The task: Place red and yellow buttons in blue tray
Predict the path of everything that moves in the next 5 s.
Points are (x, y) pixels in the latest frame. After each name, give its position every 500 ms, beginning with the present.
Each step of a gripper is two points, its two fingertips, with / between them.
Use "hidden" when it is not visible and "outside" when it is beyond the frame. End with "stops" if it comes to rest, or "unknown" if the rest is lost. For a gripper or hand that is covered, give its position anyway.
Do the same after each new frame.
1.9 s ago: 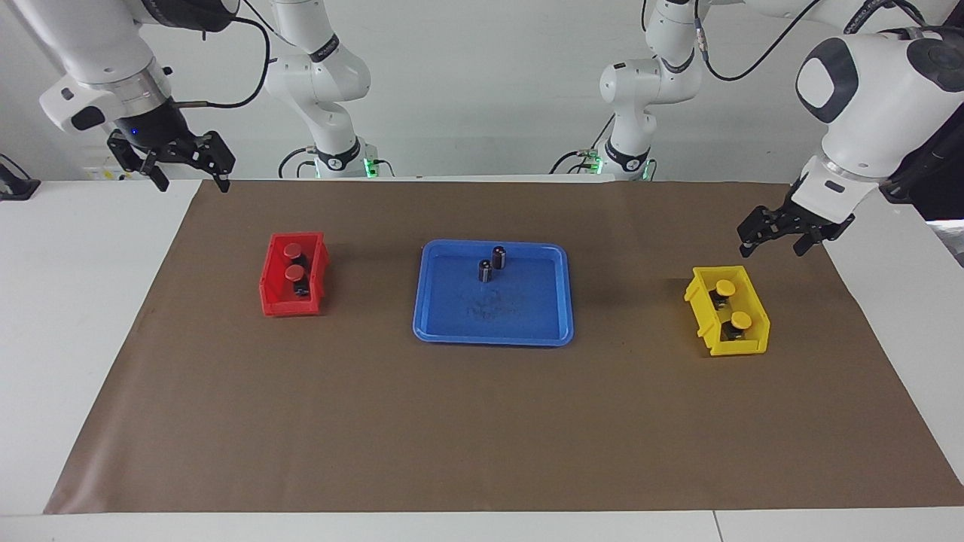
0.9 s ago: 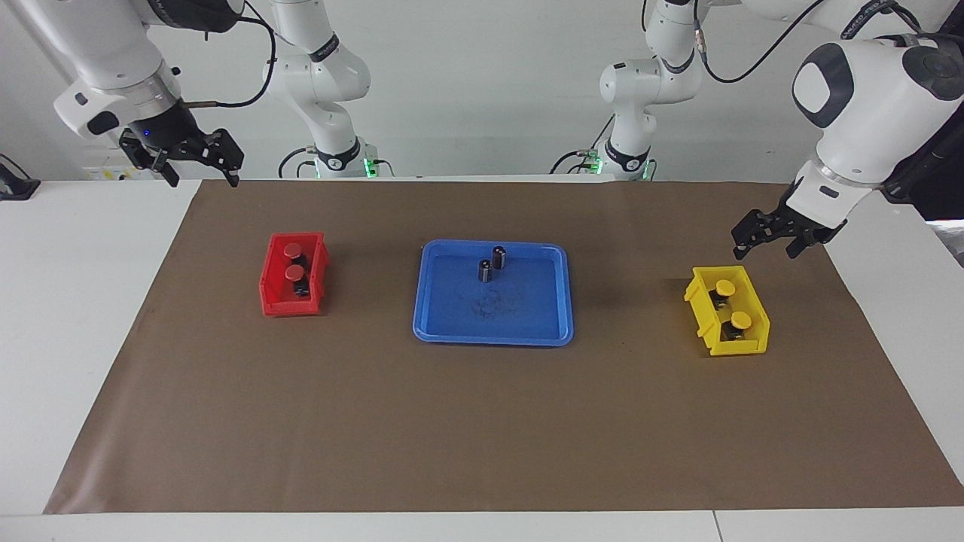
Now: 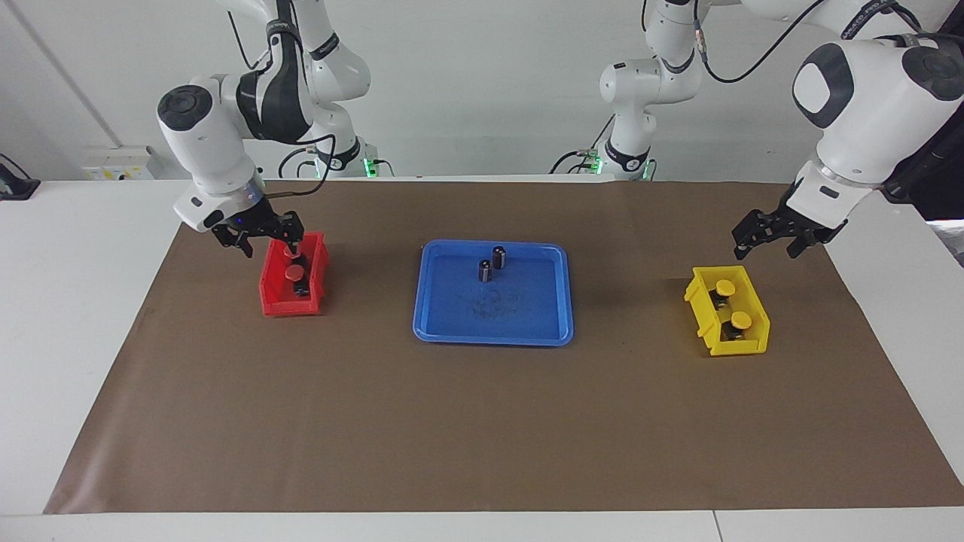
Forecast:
red push button: (297, 280) (297, 280) (297, 280) (297, 280) (297, 280) (297, 280) (291, 273) (312, 266) (435, 281) (484, 292) (482, 295)
robot's left gripper: (742, 256)/(791, 254) (742, 256)/(791, 254) (741, 256)/(790, 254) (737, 259)/(786, 256) (732, 257)/(779, 254) (730, 258)/(777, 255) (732, 258)/(779, 255) (728, 295)/(771, 292) (738, 323)/(771, 320) (727, 322)/(757, 319) (735, 323)/(753, 322)
robot's right gripper: (254, 257)/(293, 254) (267, 271)/(301, 268) (270, 274)/(303, 272) (274, 277)/(306, 274) (276, 280)/(306, 277) (283, 281)/(302, 280) (275, 273)/(294, 271) (302, 266)/(325, 264) (427, 281)/(448, 280) (475, 294)/(494, 295) (472, 296)/(491, 297)

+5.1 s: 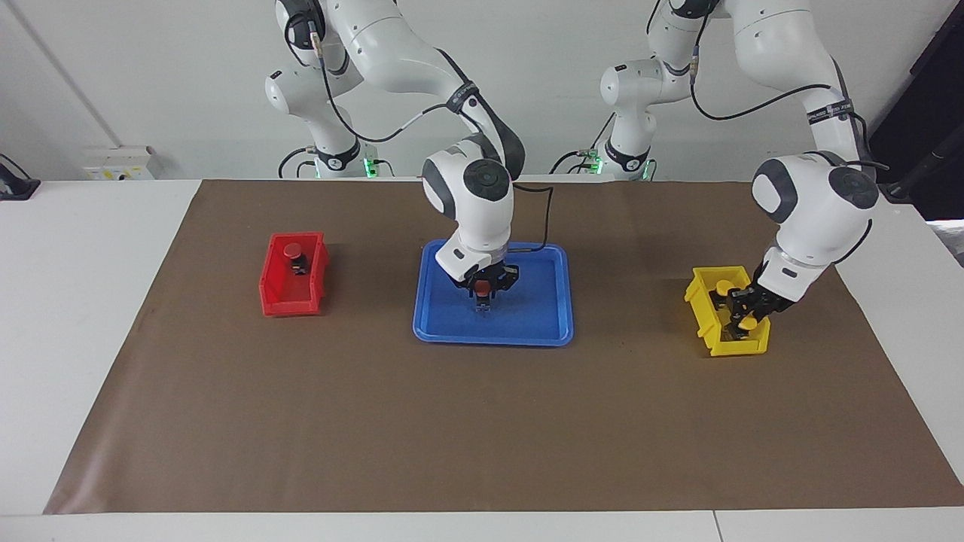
red push button: (297, 257) (297, 257) (297, 257) (297, 257) (297, 257) (297, 257) (297, 257) (297, 257) (294, 256) (298, 254) (424, 282)
yellow push button: (741, 327) (744, 296) (608, 292) (532, 283) (520, 295) stops
robot's left gripper: (737, 323)/(755, 322) (738, 290)/(758, 288) (600, 286)/(619, 284) (523, 278)/(541, 277) (511, 290)/(528, 289) (503, 288)/(537, 285) (574, 295)/(615, 286) (693, 301)/(736, 294) (722, 302)/(758, 298) (714, 293)/(746, 289) (716, 295)/(744, 292)
robot's right gripper: (472, 295)/(492, 296) (427, 289)/(467, 290) (298, 244)/(344, 240) (259, 255)/(296, 250) (276, 257)/(305, 253) (281, 259)/(309, 255) (284, 258)/(310, 253) (284, 257)/(309, 253) (287, 256)/(305, 253) (290, 252)/(310, 249) (416, 279)/(436, 278)

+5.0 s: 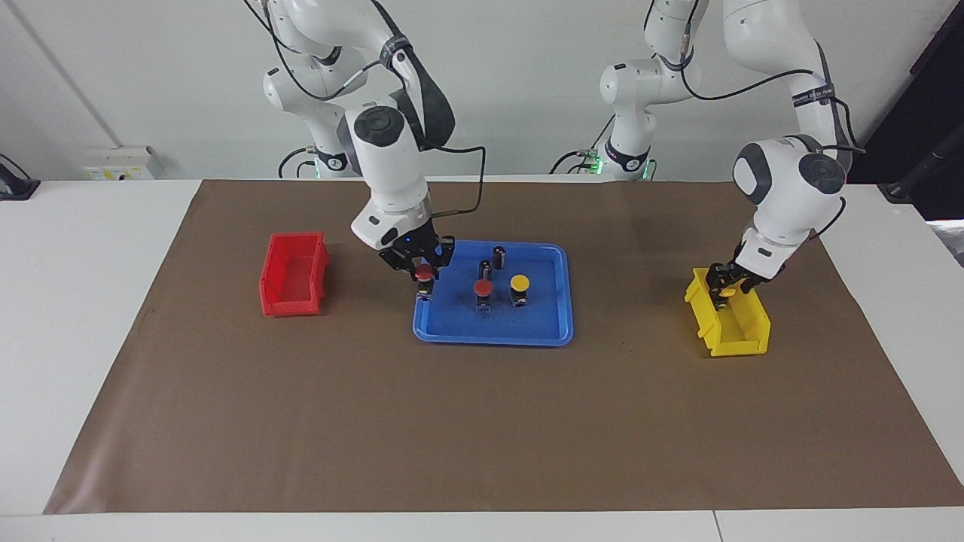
red push button: (423, 282) (433, 298) (440, 298) stops
yellow push button: (723, 295) (724, 294) (716, 279) (643, 276) (568, 278) (546, 283) (542, 291) stops
robot's left gripper: (716, 296)/(744, 292) (718, 295)/(735, 293) (747, 272)/(766, 269) (639, 275)/(658, 272) (545, 274)/(563, 271) (539, 280)/(556, 276) (536, 292)/(552, 288) (533, 293)/(557, 288) (534, 293)/(558, 288) (539, 283)/(564, 277) (590, 259)/(636, 253)
robot's right gripper: (415, 279)/(435, 277) (424, 294)/(443, 293) (435, 296)/(454, 294) (405, 295)/(448, 293) (314, 257)/(364, 263) (213, 205)/(268, 212) (168, 183)/(221, 188) (176, 199)/(227, 202) (187, 196)/(240, 196) stops

